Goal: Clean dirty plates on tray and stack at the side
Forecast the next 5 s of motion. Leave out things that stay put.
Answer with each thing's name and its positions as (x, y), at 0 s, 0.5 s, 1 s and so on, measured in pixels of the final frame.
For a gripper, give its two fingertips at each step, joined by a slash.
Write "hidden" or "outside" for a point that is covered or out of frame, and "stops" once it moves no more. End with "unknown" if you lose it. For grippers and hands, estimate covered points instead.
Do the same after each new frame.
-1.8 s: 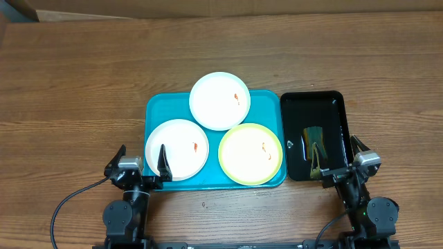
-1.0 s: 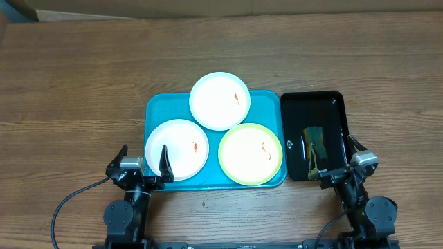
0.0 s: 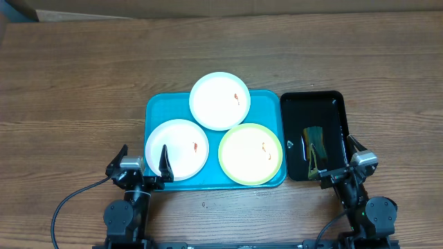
robot's left gripper: (127, 146)/(163, 146) (127, 146)/(163, 146) (127, 146)/(163, 146) (127, 146)/(163, 146) (127, 146)/(163, 146) (127, 146)/(163, 146) (127, 146)/(163, 146) (127, 146)/(163, 146) (127, 146)/(164, 146) (117, 141)/(158, 142) (144, 116)/(180, 115)

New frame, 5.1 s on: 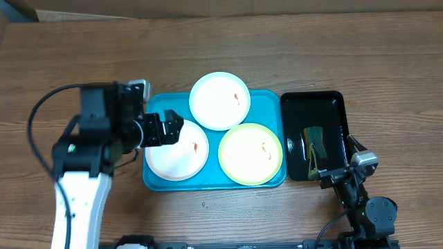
robot's left gripper: (148, 124)/(182, 121) (159, 128)/(193, 123) (169, 130)/(203, 126) (170, 127)/(204, 123) (170, 127)/(204, 124) (170, 125)/(205, 122) (170, 125)/(205, 122) (171, 123)/(205, 119) (171, 122)/(205, 119) (180, 117)/(200, 115) (207, 140)/(222, 140)

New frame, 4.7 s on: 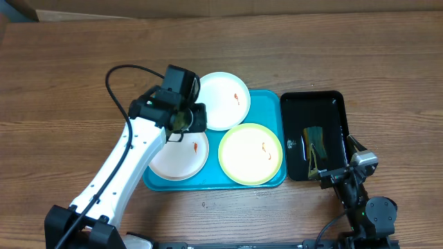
robot's left gripper: (193, 122)/(203, 121) (210, 146)/(222, 146) (212, 146)/(223, 146) (209, 151)/(234, 151) (223, 151)/(225, 151) (222, 148)/(222, 148) (218, 159)/(236, 159) (214, 160)/(232, 159) (213, 156)/(232, 155) stops
robot's right gripper: (311, 146)/(346, 138) (311, 146)/(346, 138) (311, 146)/(346, 138) (311, 146)/(346, 138) (309, 146)/(342, 137) (322, 141)/(351, 139) (313, 116)/(345, 129) (313, 138)/(333, 145) (308, 144)/(330, 152) (308, 149)/(328, 156) (317, 155)/(318, 155)

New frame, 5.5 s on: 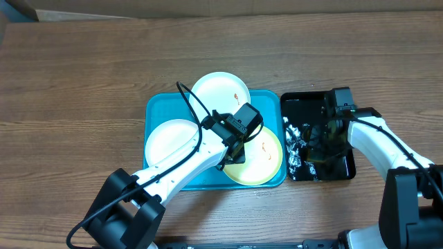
robot's right gripper: (309, 145)/(324, 150) (316, 148)/(318, 149) (312, 136)/(331, 141) (312, 134)/(330, 139) (313, 138)/(328, 142) (315, 145)/(332, 150) (315, 149)/(331, 154) (314, 148)/(331, 153) (314, 149)/(332, 154) (310, 146)/(330, 152) (315, 152)/(321, 153)

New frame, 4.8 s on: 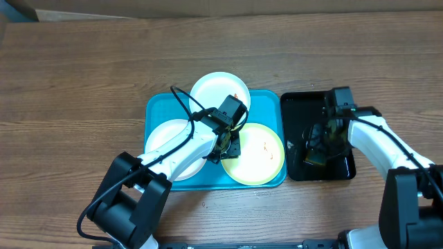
green and yellow sponge: (318, 150) (318, 149) (319, 145) (320, 142) (314, 144) (318, 140) (308, 137) (279, 138) (265, 141) (262, 146) (256, 150)
robot's left gripper: (219, 153)/(231, 152) (221, 153)/(228, 152) (220, 153)/(229, 152) (219, 155)/(228, 154) (222, 155)/(223, 154) (217, 156)/(217, 156) stops
robot's right gripper: (310, 146)/(327, 151) (318, 150)/(319, 151) (319, 146)/(319, 146) (321, 143)/(321, 143) (315, 145)/(315, 145) (321, 143)/(321, 143) (319, 138)/(319, 138) (281, 138)/(281, 138) (269, 147)/(269, 147) (266, 153)/(266, 153) (257, 153)/(257, 153)

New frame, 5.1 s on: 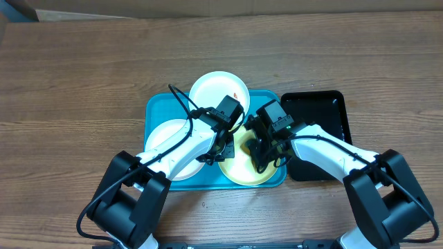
green and yellow sponge: (255, 151) (258, 136) (283, 128) (268, 140) (262, 145) (261, 145) (258, 148) (251, 158) (265, 141) (300, 130) (315, 132)
robot's left gripper: (217, 156)/(217, 156) (217, 156)/(217, 156) (216, 156)/(217, 156) (216, 156)/(217, 156) (216, 156)/(217, 156) (216, 156)/(217, 156) (216, 156)/(217, 156) (216, 156)/(217, 156) (216, 156)/(217, 156) (214, 154)/(223, 153) (213, 153)/(225, 152)
robot's right gripper: (254, 159)/(255, 159) (259, 136)/(259, 136) (281, 130)/(281, 130) (259, 148)/(261, 148) (260, 149)/(267, 146) (265, 146)/(266, 146) (259, 154)/(260, 153) (252, 166)/(252, 166) (262, 138)/(262, 138) (302, 128)/(302, 129) (314, 132)/(325, 134)

